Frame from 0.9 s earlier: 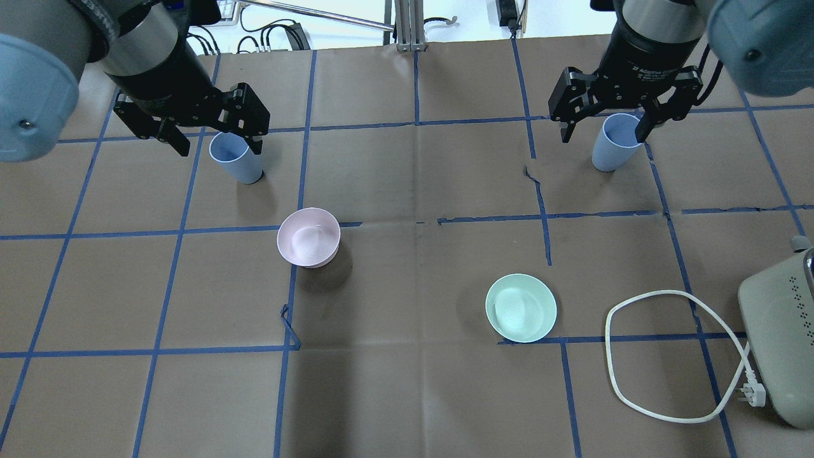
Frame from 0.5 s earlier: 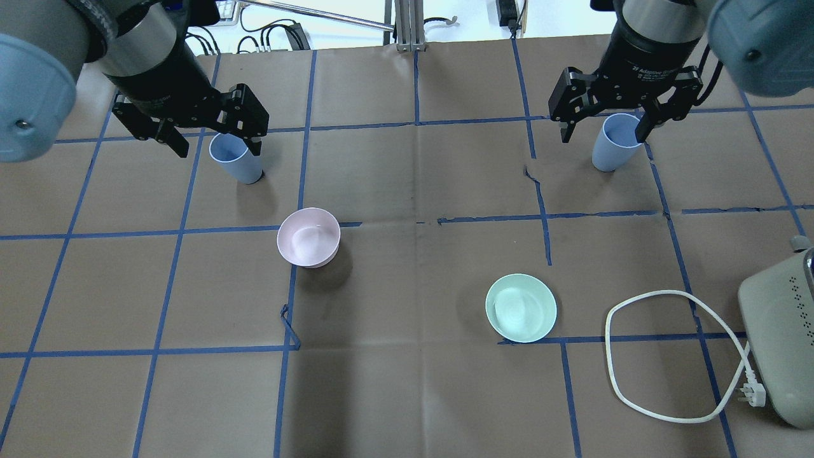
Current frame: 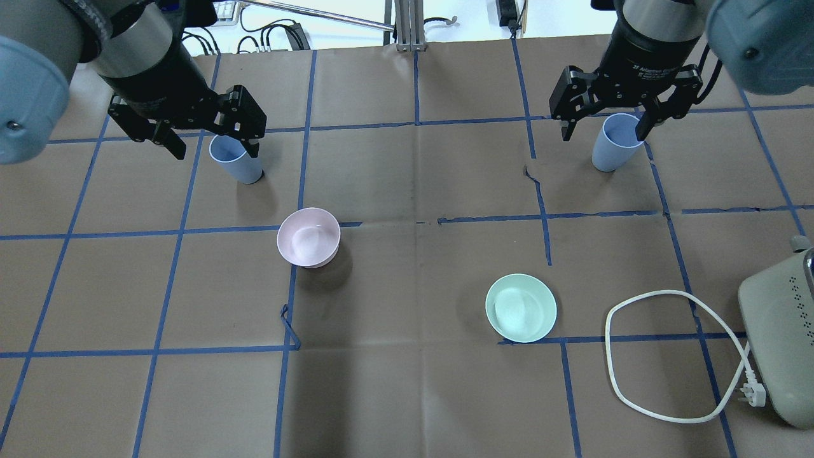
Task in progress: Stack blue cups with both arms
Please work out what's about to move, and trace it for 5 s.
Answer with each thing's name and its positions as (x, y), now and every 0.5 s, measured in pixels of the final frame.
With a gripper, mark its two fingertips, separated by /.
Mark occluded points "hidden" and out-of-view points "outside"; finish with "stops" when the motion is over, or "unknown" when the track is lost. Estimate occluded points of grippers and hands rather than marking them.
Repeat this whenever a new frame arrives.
blue cup: (237, 156) (237, 156) (237, 156) (237, 156) (237, 156) (237, 156) (237, 156) (250, 146) (327, 129) (379, 131) (411, 149)
blue cup: (618, 141) (618, 141) (618, 141) (618, 141) (618, 141) (618, 141) (626, 141) (646, 117) (663, 102) (654, 106) (646, 110)
robot's left gripper: (187, 154)/(254, 152) (191, 153)/(256, 152) (213, 125)/(269, 125) (227, 110)/(274, 112) (228, 135)/(271, 135) (234, 151)/(274, 152) (248, 154)/(264, 154) (260, 146)/(262, 146) (339, 121)/(341, 121) (406, 128)/(408, 127) (425, 147)/(428, 147)
robot's right gripper: (567, 136)/(635, 137) (609, 97)/(672, 97) (645, 68)/(702, 64) (649, 85)/(699, 83) (629, 129)/(673, 127) (629, 146)/(665, 143) (646, 141)/(652, 141) (666, 114)/(668, 113) (691, 98)/(695, 98) (679, 102)/(682, 102) (672, 106)/(676, 106)

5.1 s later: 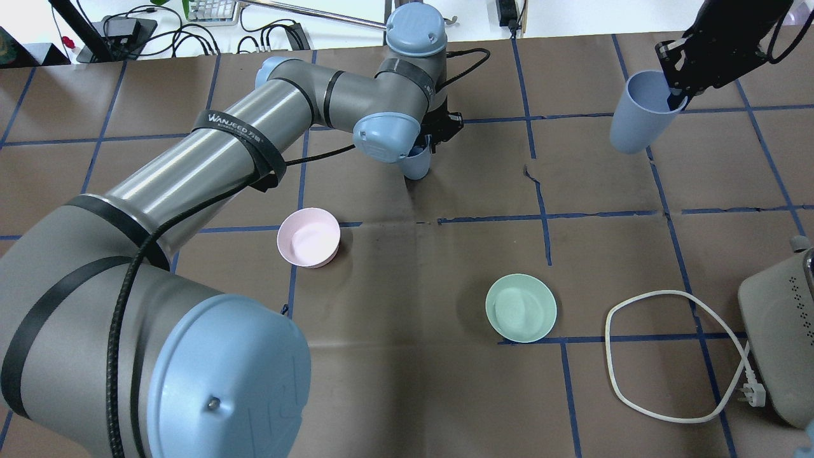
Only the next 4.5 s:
blue cup: (645, 111) (634, 106) (592, 96) (512, 91) (452, 92) (412, 106) (412, 116) (414, 131) stops
robot's left gripper: (426, 148)/(430, 147) (411, 140)/(447, 134) (360, 119)/(412, 112) (231, 130)/(290, 125) (201, 144)/(268, 139) (211, 153)/(278, 149) (211, 152)/(278, 148) (207, 153)/(275, 150) (205, 151)/(273, 147) (197, 150)/(265, 144)
robot's right gripper: (672, 106)/(675, 106) (668, 103)/(671, 103) (622, 93)/(625, 93) (534, 90)/(537, 91) (453, 94)/(456, 95) (434, 105)/(436, 106) (433, 119)/(435, 120) (431, 123)/(436, 124) (424, 94)/(464, 102) (500, 93)/(559, 96)

